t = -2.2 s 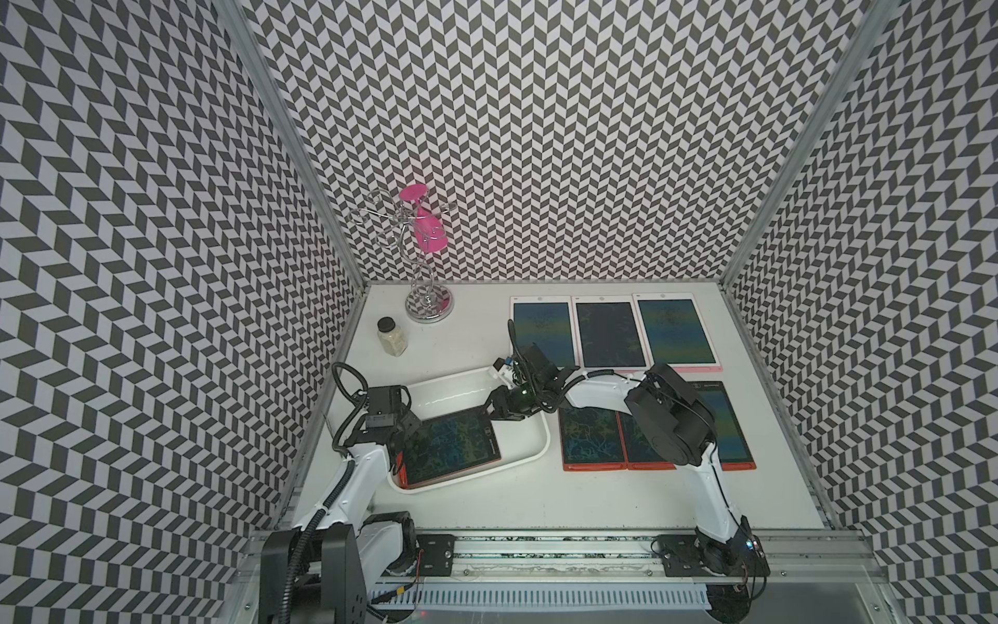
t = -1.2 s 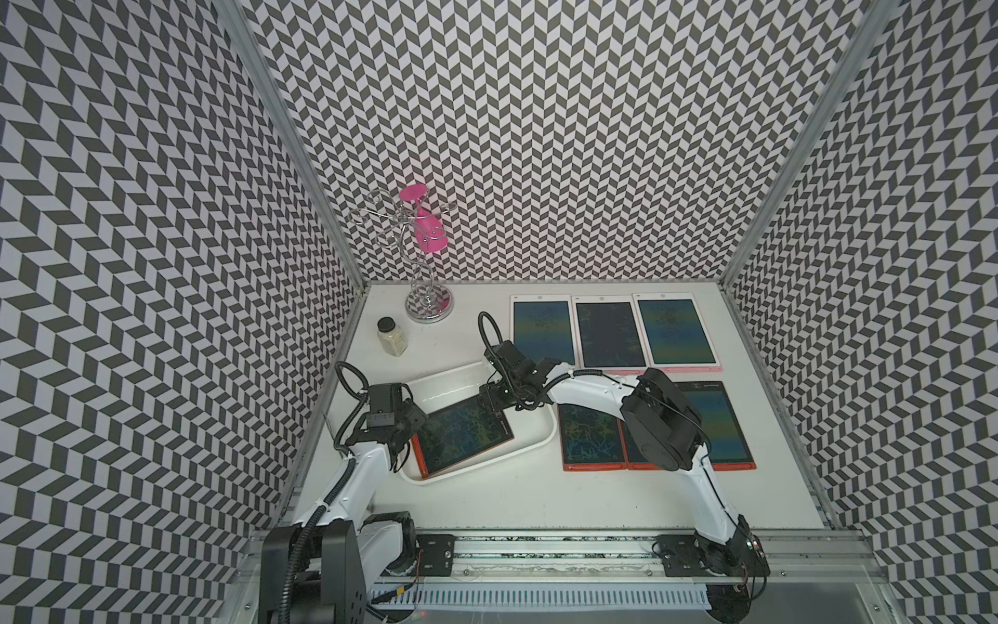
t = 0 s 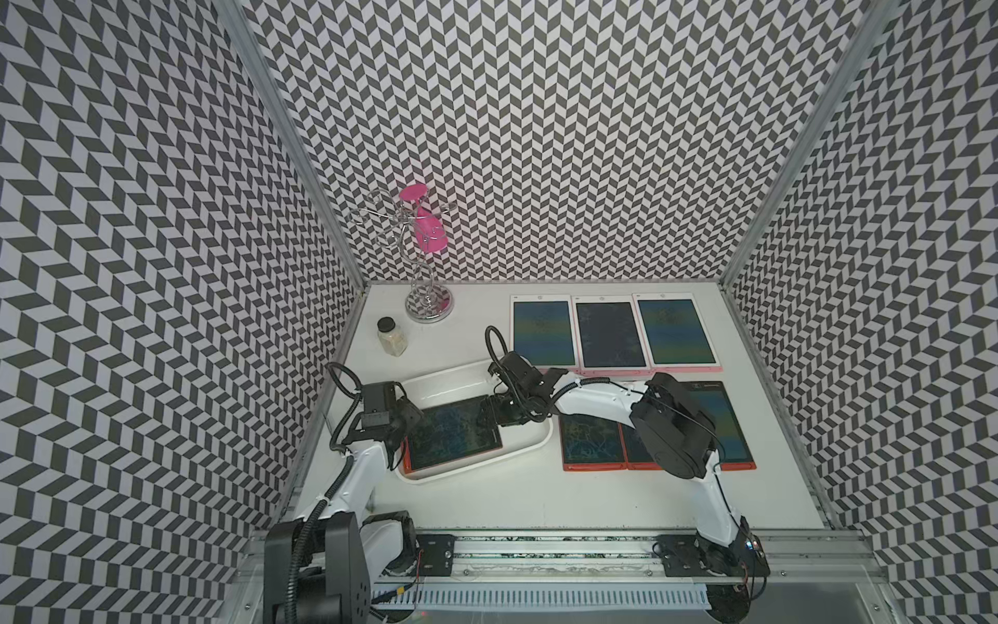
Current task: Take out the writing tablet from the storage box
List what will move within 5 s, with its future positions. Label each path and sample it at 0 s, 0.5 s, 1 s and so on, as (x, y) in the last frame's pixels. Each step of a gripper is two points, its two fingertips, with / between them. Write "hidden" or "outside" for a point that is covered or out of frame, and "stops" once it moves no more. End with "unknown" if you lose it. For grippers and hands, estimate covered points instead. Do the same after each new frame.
red-framed writing tablet: (452, 434) (449, 434) (449, 434) (448, 430) (449, 422) (451, 417) (455, 412) (463, 404) (473, 396) (482, 383) (491, 370)
robot's left gripper: (396, 427)/(414, 408) (395, 426)/(414, 407) (395, 426)/(414, 407) (395, 425)/(414, 406) (396, 426)/(414, 407) (401, 424)/(419, 405) (399, 423)/(418, 404) (388, 397)/(407, 378) (407, 375)/(427, 361) (430, 381)/(450, 369) (442, 396)/(459, 385)
robot's right gripper: (476, 425)/(495, 422) (478, 422)/(493, 422) (479, 421)/(493, 422) (481, 417)/(494, 417) (476, 401)/(486, 401) (471, 404)/(478, 404) (478, 400)/(480, 400) (488, 389)/(489, 389) (499, 373)/(500, 373) (513, 366)/(515, 366) (527, 352)/(528, 353)

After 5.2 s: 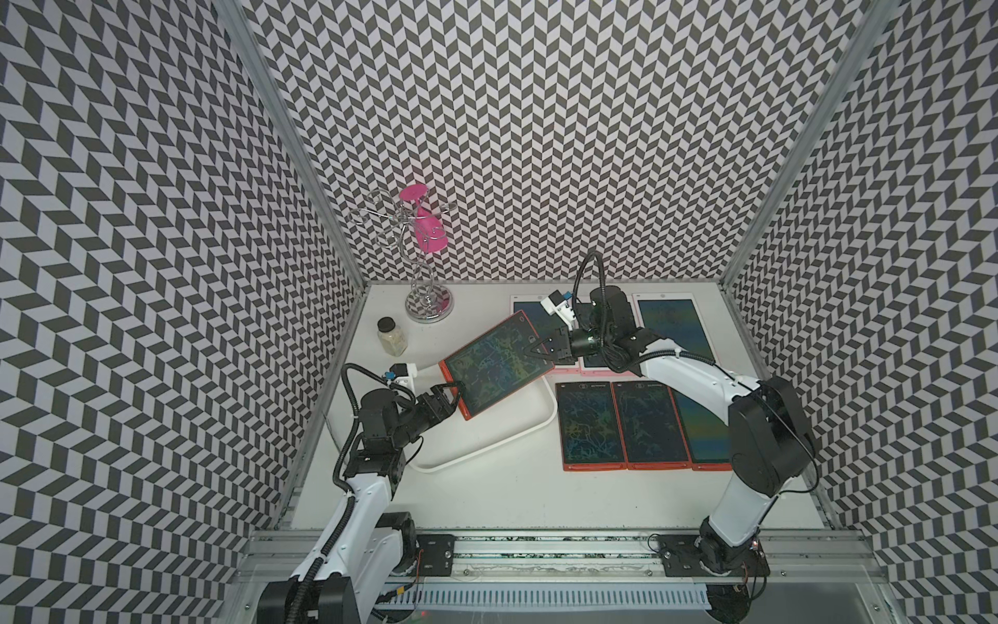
red-framed writing tablet: (496, 363) (494, 364) (495, 358) (499, 352) (504, 350) (505, 348) (525, 349) (535, 350) (542, 351) (548, 351) (550, 349)
robot's left gripper: (447, 394)/(463, 385) (457, 386)/(470, 379) (467, 380)/(478, 372) (479, 361)/(481, 359) (487, 357)/(487, 357) (487, 356)/(487, 356) (509, 356)/(509, 356) (522, 355)/(522, 355) (530, 357)/(530, 357) (533, 359)/(534, 359) (539, 359)/(539, 359)
robot's right gripper: (525, 351)/(526, 352) (522, 355)/(523, 355) (520, 349)/(521, 350) (523, 344)/(527, 348) (529, 339)/(535, 345) (553, 337)/(563, 347) (585, 362)/(593, 372) (594, 368)/(598, 378) (579, 373)/(582, 382) (571, 365)/(573, 373) (566, 359)/(567, 364)

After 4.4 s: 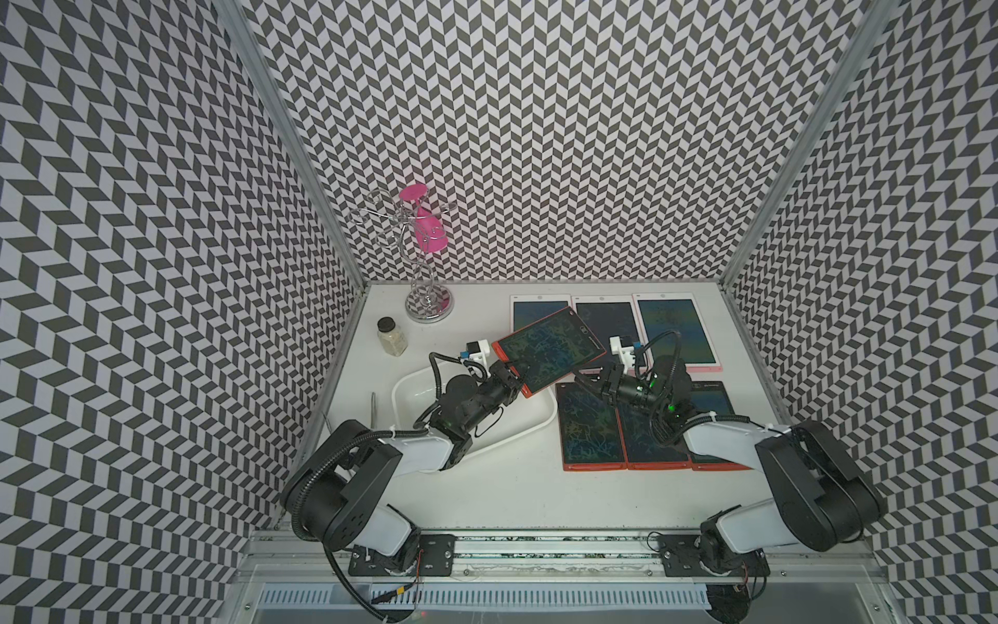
robot's left gripper: (533, 359)/(533, 358) (537, 359)/(537, 359) (536, 358)/(536, 358) (530, 369)/(533, 362) (513, 375)/(516, 369) (491, 371)/(497, 364) (501, 353)/(510, 347) (515, 354)/(524, 351) (534, 363)/(540, 362) stops
robot's right gripper: (572, 370)/(574, 379) (566, 360)/(568, 366) (564, 352)/(565, 354) (564, 346)/(564, 348) (568, 346)/(568, 347) (570, 353)/(571, 354) (570, 361)/(571, 361) (569, 360)/(570, 360) (568, 363)/(568, 364) (569, 361)/(572, 365) (573, 356)/(579, 361)

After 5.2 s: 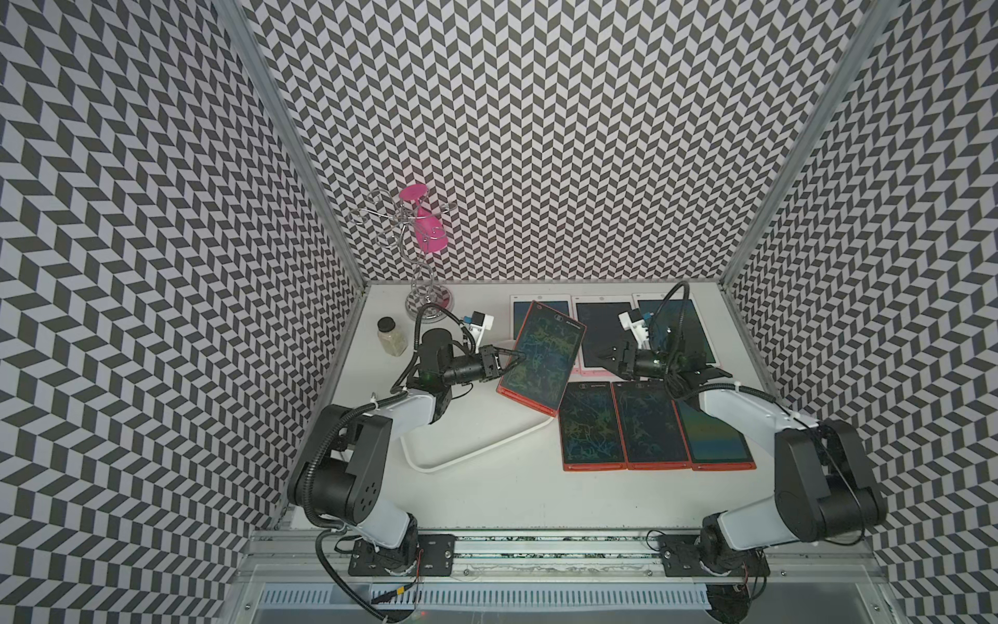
red-framed writing tablet: (541, 359) (510, 340) (488, 335) (479, 340) (460, 339) (457, 343) (457, 345) (457, 345) (457, 347) (459, 349) (460, 356)
white storage box: (474, 406) (474, 406) (474, 406) (469, 406) (452, 405) (441, 402) (438, 401) (438, 401) (438, 399) (433, 388) (426, 376)
robot's left gripper: (526, 357)/(526, 357) (493, 343)/(493, 343) (471, 339)/(471, 339) (462, 344)/(463, 344) (440, 344)/(440, 344) (438, 349)/(438, 348) (438, 350)/(438, 350) (438, 350)/(438, 350) (438, 352)/(438, 352) (439, 354)/(439, 354) (441, 361)/(441, 360)
robot's right gripper: (588, 354)/(594, 360) (585, 399)/(594, 404) (558, 420)/(571, 424) (541, 410)/(553, 415) (518, 407)/(530, 411) (503, 388)/(514, 392) (515, 383)/(529, 386) (520, 415)/(531, 418) (504, 410)/(511, 412) (488, 389)/(494, 391) (489, 363)/(495, 365)

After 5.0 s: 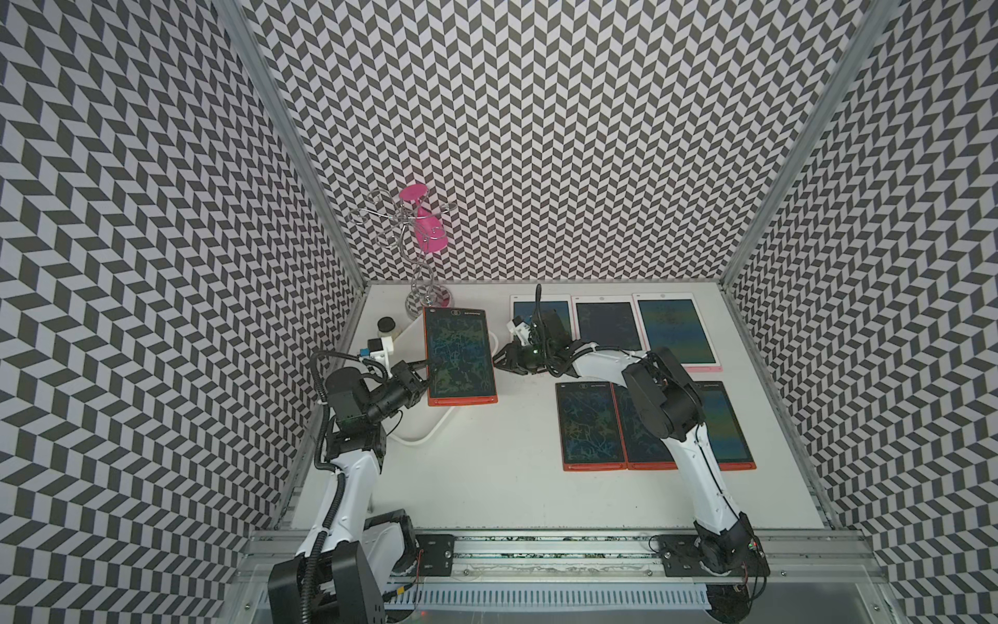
red-framed writing tablet: (460, 356) (462, 359) (499, 374) (511, 410) (516, 427) (521, 428) (527, 426) stops
robot's left gripper: (441, 361)/(441, 360) (442, 364)/(442, 364) (481, 377)/(482, 377) (502, 410)/(502, 410) (501, 427)/(502, 427) (499, 437)/(510, 431) (504, 427)/(519, 419) (463, 389)/(488, 381) (415, 359)/(442, 353) (396, 350)/(422, 345) (401, 356)/(437, 355)
robot's right gripper: (489, 363)/(495, 365) (496, 363)/(504, 366) (576, 338)/(585, 341) (626, 367)/(637, 372) (637, 382)/(652, 389) (640, 384)/(657, 392) (641, 385)/(660, 394) (653, 374)/(688, 385) (662, 353)/(701, 360) (663, 356)/(704, 361) (658, 352)/(699, 354)

